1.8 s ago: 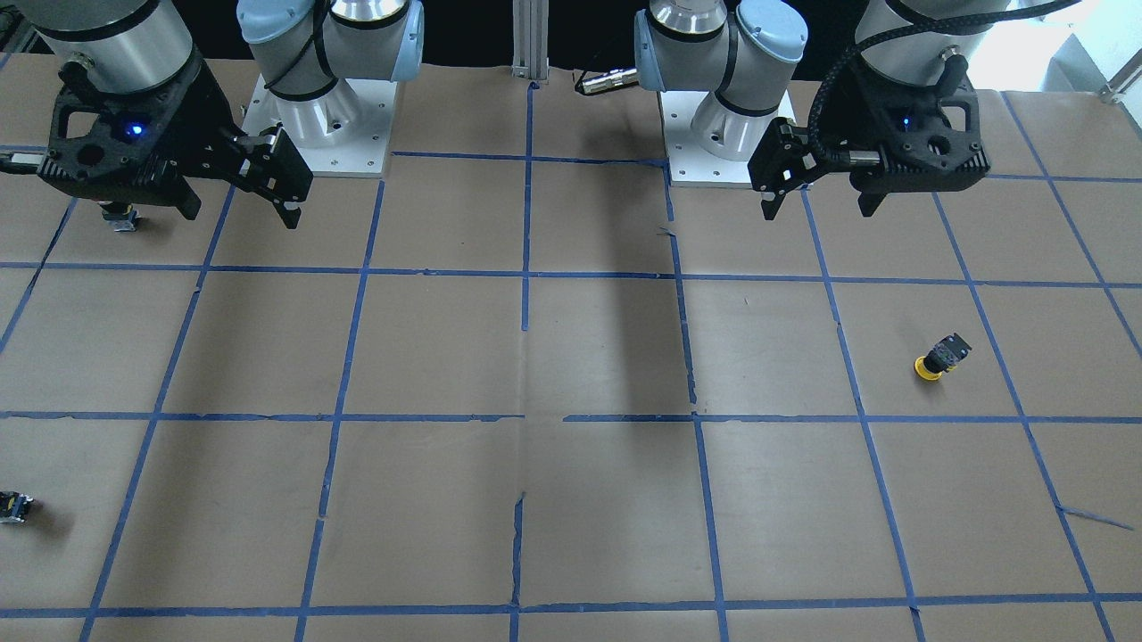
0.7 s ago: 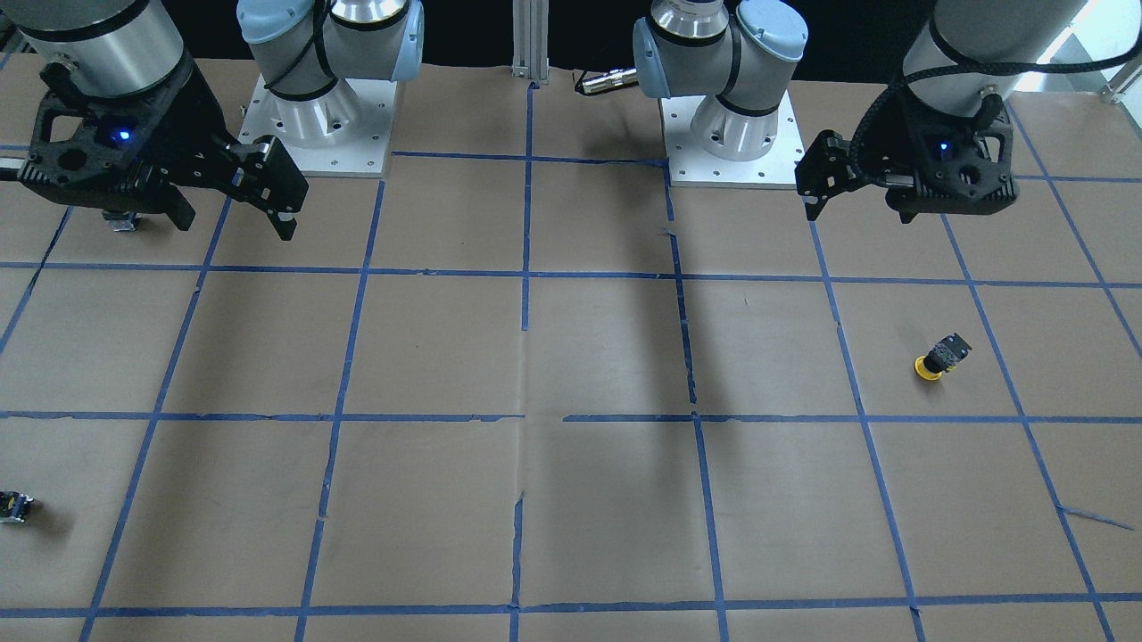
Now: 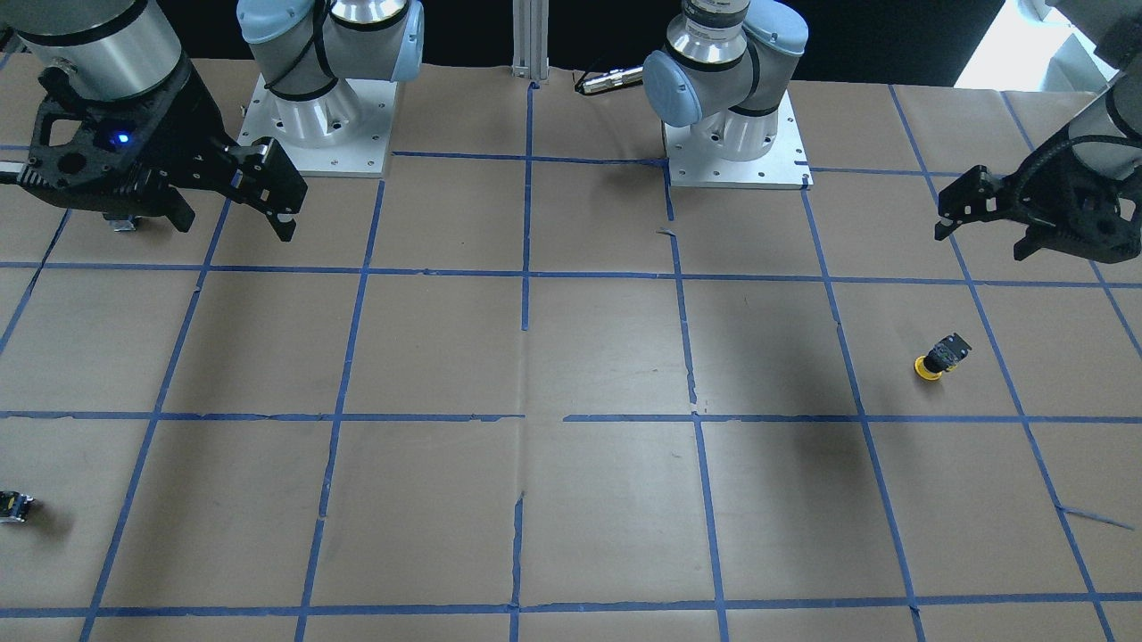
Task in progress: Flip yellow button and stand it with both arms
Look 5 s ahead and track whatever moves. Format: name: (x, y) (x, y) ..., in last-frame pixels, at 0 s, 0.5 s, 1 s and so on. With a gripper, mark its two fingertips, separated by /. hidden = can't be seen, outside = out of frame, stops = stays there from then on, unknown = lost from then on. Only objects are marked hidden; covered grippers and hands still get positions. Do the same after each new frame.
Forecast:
yellow push button: (942, 357) (942, 357) (942, 357) (942, 357) (942, 357) (942, 357) (926, 355) (881, 350) (825, 340) (727, 284) (636, 225)
robot's left gripper: (1010, 253)/(937, 236) (999, 317)/(934, 289) (989, 356)/(934, 317) (982, 367)/(931, 325) (975, 373)/(928, 330) (969, 370)/(928, 331) (959, 363)/(938, 344) (934, 368)/(913, 347) (842, 348)/(826, 323) (732, 311)/(721, 283) (649, 241)/(642, 207)
robot's right gripper: (286, 235)/(192, 225) (286, 235)/(192, 226) (286, 234)/(192, 225) (285, 233)/(192, 224) (285, 233)/(191, 224) (285, 233)/(191, 224) (285, 233)/(191, 224) (272, 235)/(178, 225) (242, 217)/(153, 205) (264, 180)/(204, 172) (324, 157)/(293, 166)

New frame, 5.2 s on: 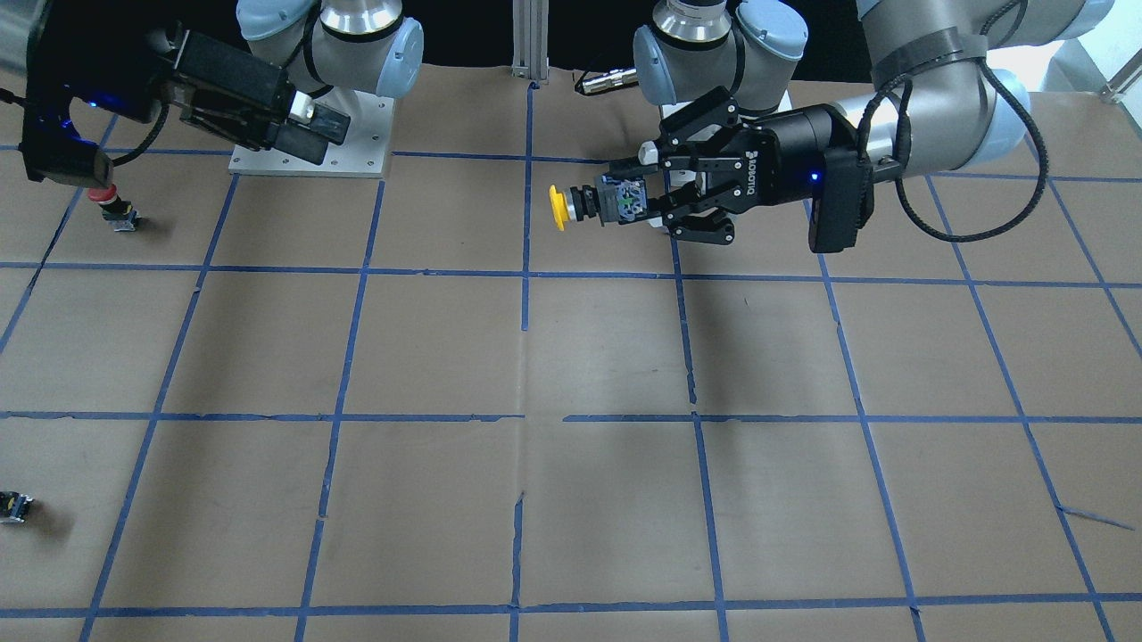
yellow push button: (600, 202) (562, 140) (525, 78) (511, 58) (505, 53) (501, 51) (488, 54) (470, 61) (452, 68) (381, 103) (270, 159)
robot's left gripper: (617, 216)/(611, 178) (567, 144)/(565, 100) (535, 91)/(536, 41) (521, 77)/(522, 25) (519, 76)/(520, 24) (515, 74)/(516, 21) (510, 71)/(511, 18) (509, 64)/(510, 10) (524, 87)/outside (538, 120)/(526, 10) (587, 196)/(549, 117)
robot's right gripper: (345, 136)/(324, 154) (383, 101)/(371, 119) (395, 98)/(387, 94) (467, 57)/(442, 64) (485, 12)/(460, 33) (484, 37)/(462, 53) (485, 45)/(470, 57) (484, 48)/(474, 58) (476, 50)/(466, 61) (356, 116)/(350, 129) (268, 171)/(242, 188)

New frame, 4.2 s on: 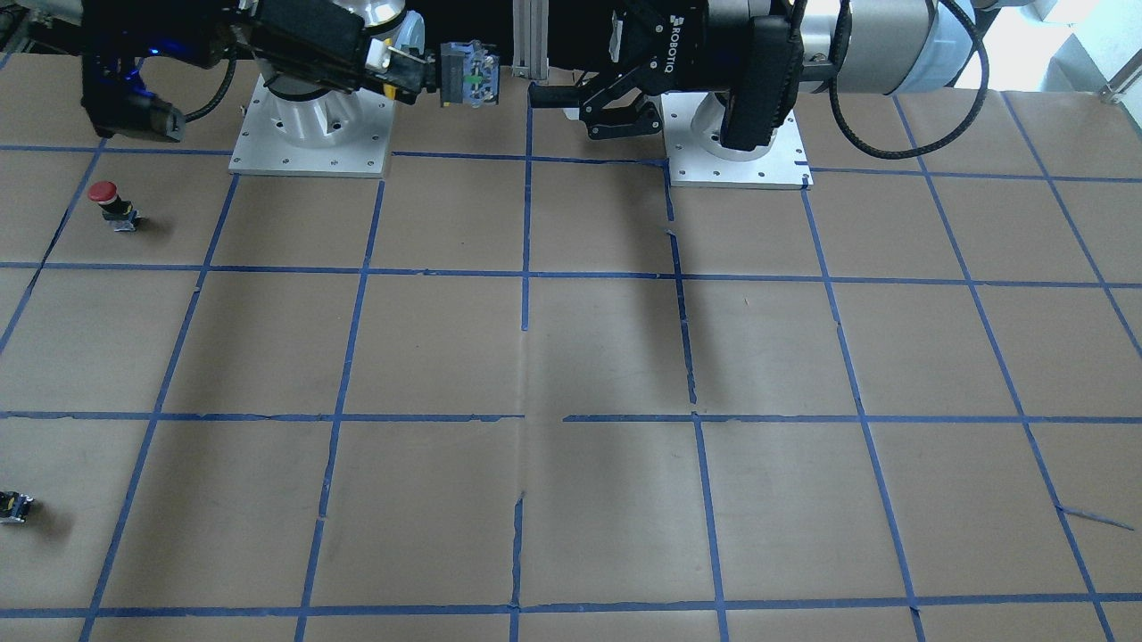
yellow push button: (444, 71) (332, 127) (221, 183) (109, 239) (56, 275) (54, 295) (63, 311) (69, 317) (74, 324) stops
robot's left gripper: (527, 96)/outside (551, 147)/(529, 47) (624, 232)/(576, 168) (739, 293)/(671, 260) (813, 270)/(732, 259) (813, 234)/(727, 229) (817, 231)/(729, 229) (819, 231)/(731, 229) (831, 229)/(743, 228) (845, 230)/(760, 230) (845, 231)/(760, 233)
robot's right gripper: (436, 74)/(429, 85) (305, 147)/(292, 162) (240, 198)/(210, 216) (136, 239)/(107, 263) (59, 270)/(38, 295) (57, 286)/(49, 310) (62, 298)/(59, 319) (76, 311)/(71, 334) (49, 300)/(30, 351) (58, 274)/(21, 338) (237, 264)/(185, 337)

